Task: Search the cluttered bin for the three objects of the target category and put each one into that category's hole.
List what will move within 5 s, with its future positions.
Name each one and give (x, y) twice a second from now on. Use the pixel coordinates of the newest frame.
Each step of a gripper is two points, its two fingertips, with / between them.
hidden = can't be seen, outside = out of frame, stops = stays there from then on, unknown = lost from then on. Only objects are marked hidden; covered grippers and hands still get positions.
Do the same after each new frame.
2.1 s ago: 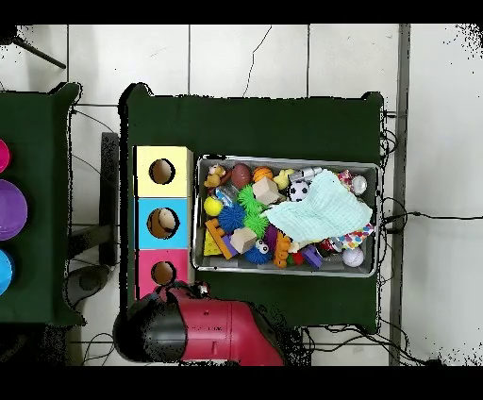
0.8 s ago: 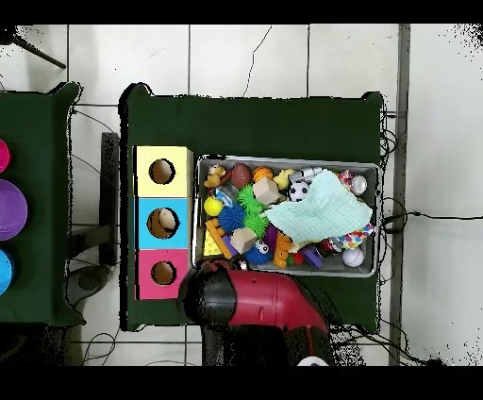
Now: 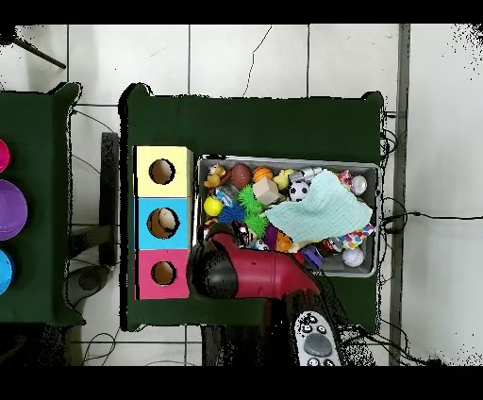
gripper: (221, 220)/(237, 218) (207, 208)/(222, 205) (206, 200)/(221, 197) (208, 195)/(222, 193) (210, 187)/(224, 185) (213, 185)/(227, 184) (214, 182)/(228, 181) (214, 179)/(228, 178) (211, 176)/(225, 175) (208, 173)/(222, 173) (208, 173)/(223, 172)

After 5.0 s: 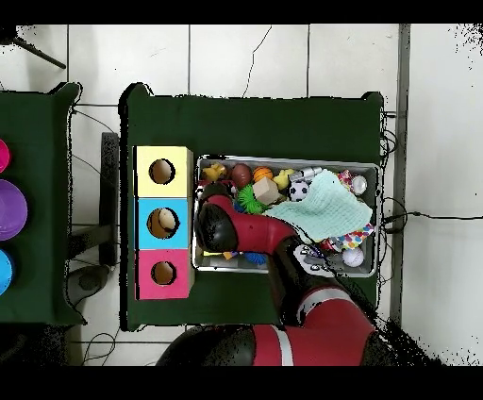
brown plush monkey: (214, 174) (215, 174) (216, 174) (215, 174) (213, 174) (209, 176) (208, 186) (207, 201) (201, 221) (184, 252) (180, 272)
gripper: (208, 173)/(223, 172) (210, 173)/(224, 173) (212, 175)/(214, 175) (213, 176)/(213, 176) (210, 173)/(210, 173) (204, 175)/(204, 175) (205, 186)/(205, 186) (204, 200)/(204, 200) (199, 220)/(199, 220) (179, 252)/(179, 252) (178, 273)/(178, 273)

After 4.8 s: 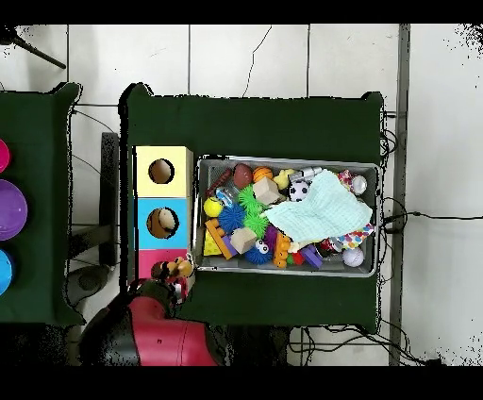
brown plush monkey: (179, 268) (182, 279) (175, 287) (154, 301) (155, 303) (165, 307) (166, 313) (166, 307) (165, 292) (165, 279) (167, 272)
gripper: (175, 264)/(175, 264) (180, 275)/(180, 275) (175, 284)/(175, 284) (150, 301)/(150, 301) (152, 302)/(152, 302) (159, 303)/(159, 303) (164, 313)/(164, 313) (162, 310)/(162, 310) (161, 291)/(161, 291) (157, 273)/(157, 273) (162, 272)/(162, 272)

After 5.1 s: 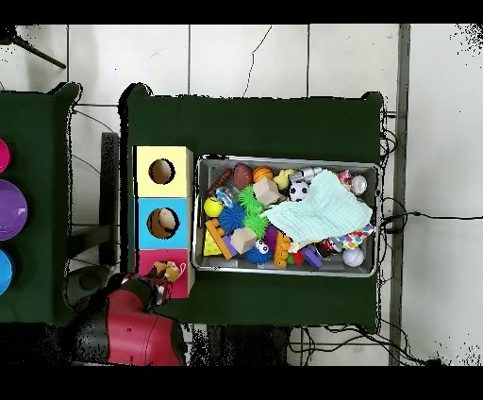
gripper: (164, 269)/(164, 269) (163, 270)/(163, 270) (163, 268)/(163, 268) (170, 263)/(170, 263) (172, 259)/(172, 259) (169, 261)/(169, 261) (169, 265)/(169, 265) (166, 265)/(172, 266) (162, 266)/(177, 269) (165, 268)/(180, 272) (178, 254)/(193, 258)

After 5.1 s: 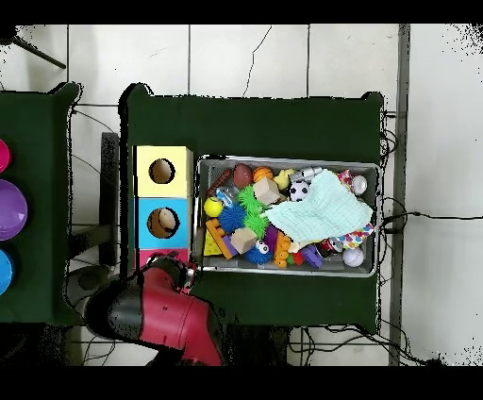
gripper: (182, 252)/(197, 256) (208, 244)/(223, 249) (217, 244)/(232, 248) (226, 241)/(241, 244) (244, 214)/(259, 218) (259, 194)/(274, 198) (262, 180)/(277, 183) (255, 178)/(270, 180) (257, 179)/(271, 180) (262, 178)/(277, 179) (274, 175)/(288, 176)

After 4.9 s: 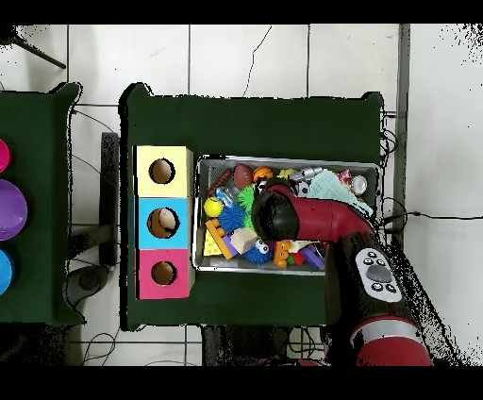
gripper: (272, 175)/(286, 177) (274, 174)/(288, 175) (269, 168)/(283, 169) (270, 167)/(283, 168) (272, 172)/(286, 172) (279, 174)/(293, 175) (295, 174)/(309, 177) (289, 170)/(303, 172) (286, 173)/(299, 175) (283, 173)/(296, 175) (276, 171)/(290, 173)

